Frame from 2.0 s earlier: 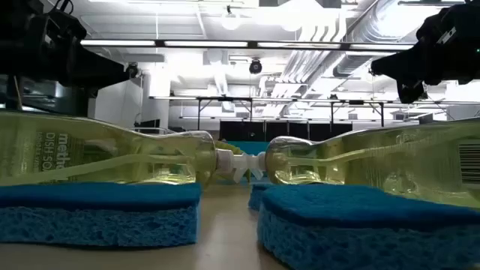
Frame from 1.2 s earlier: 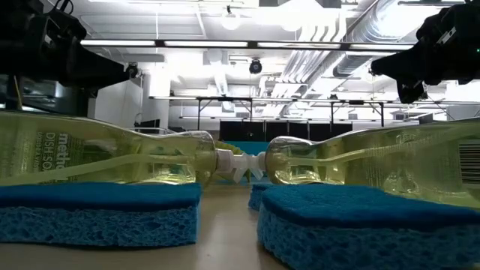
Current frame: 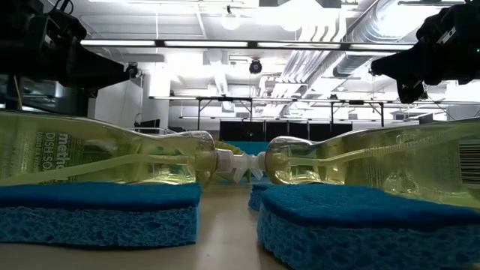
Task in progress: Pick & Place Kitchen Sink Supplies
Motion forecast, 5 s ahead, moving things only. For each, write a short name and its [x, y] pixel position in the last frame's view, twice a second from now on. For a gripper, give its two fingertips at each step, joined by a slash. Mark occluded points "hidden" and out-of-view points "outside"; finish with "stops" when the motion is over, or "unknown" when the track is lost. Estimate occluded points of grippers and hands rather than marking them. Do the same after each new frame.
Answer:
robot's right gripper: [372, 66]/[372, 67] [372, 66]/[372, 67] [372, 66]/[372, 67] [372, 66]/[372, 66] [376, 58]/[376, 59] [364, 39]/[364, 39] [358, 57]/[358, 58] [390, 102]/[385, 105] [391, 145]/[377, 145] [386, 174]/[373, 171] [368, 182]/[360, 178]

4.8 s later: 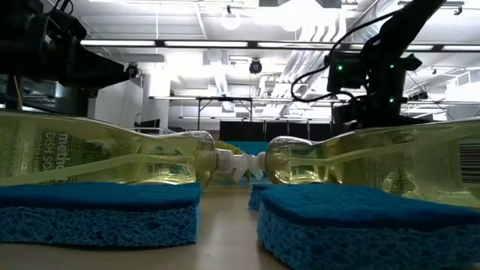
yellow dish brush: hidden hidden [359, 153] [354, 116] [353, 94] [326, 138] [321, 150] [321, 150] [322, 150] [322, 151] [325, 148]
robot's right gripper: [375, 181]/[364, 178] [365, 181]/[361, 179] [363, 175]/[360, 173] [364, 132]/[362, 133] [348, 93]/[349, 94] [341, 116]/[341, 116] [341, 124]/[341, 124] [334, 133]/[339, 134] [327, 152]/[340, 152] [333, 159]/[341, 158] [337, 159]/[339, 158]

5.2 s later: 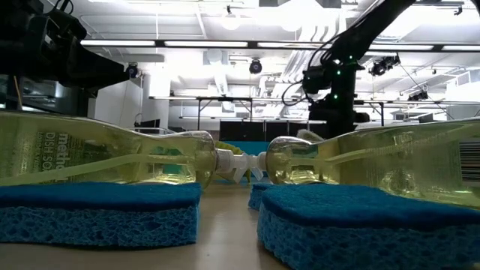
robot's right gripper: [337, 152]/[339, 152] [358, 148]/[360, 147] [362, 154]/[363, 154] [361, 154]/[364, 153] [361, 138]/[371, 137] [370, 108]/[386, 109] [397, 95]/[409, 95] [448, 82]/[462, 84] [475, 66]/outside [464, 84]/outside outside

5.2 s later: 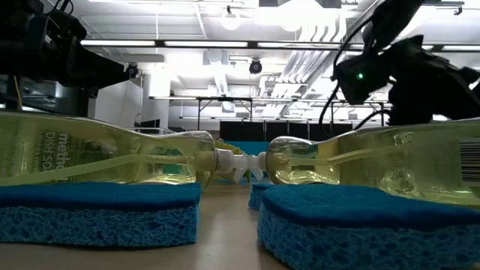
yellow dish soap bottle: hidden hidden hidden hidden hidden hidden hidden hidden hidden [449, 108] [410, 94]
robot's right gripper: outside outside outside outside outside outside outside outside [453, 134]/[477, 145] [410, 91]/[428, 106] [375, 58]/[386, 74]

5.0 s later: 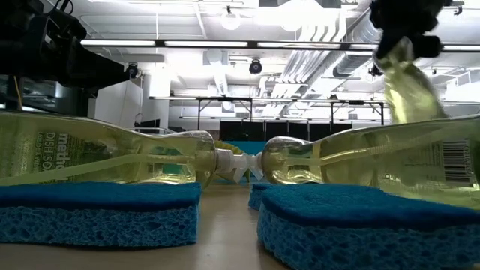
yellow dish soap bottle: [410, 94] [338, 86] [275, 89] [248, 105] [226, 118] [220, 127] stops
robot's right gripper: [375, 58]/[386, 74] [316, 50]/[324, 61] [260, 61]/[271, 65] [234, 78]/[246, 80] [217, 89]/[223, 89] [211, 100]/[217, 99] [210, 104]/[215, 102] [211, 103]/[216, 100] [209, 102]/[217, 101] [211, 101]/[222, 102] [205, 97]/[217, 102]

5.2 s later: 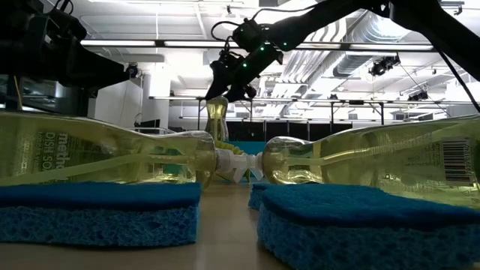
robot's right gripper: [205, 97]/[217, 103] [206, 92]/[221, 97] [208, 94]/[225, 102] [231, 85]/[251, 94] [267, 75]/[286, 84] [316, 87]/[337, 98] [327, 105]/[360, 114] [335, 130]/[373, 133] [339, 142]/[379, 143] [344, 152]/[384, 152] [347, 162]/[386, 160]

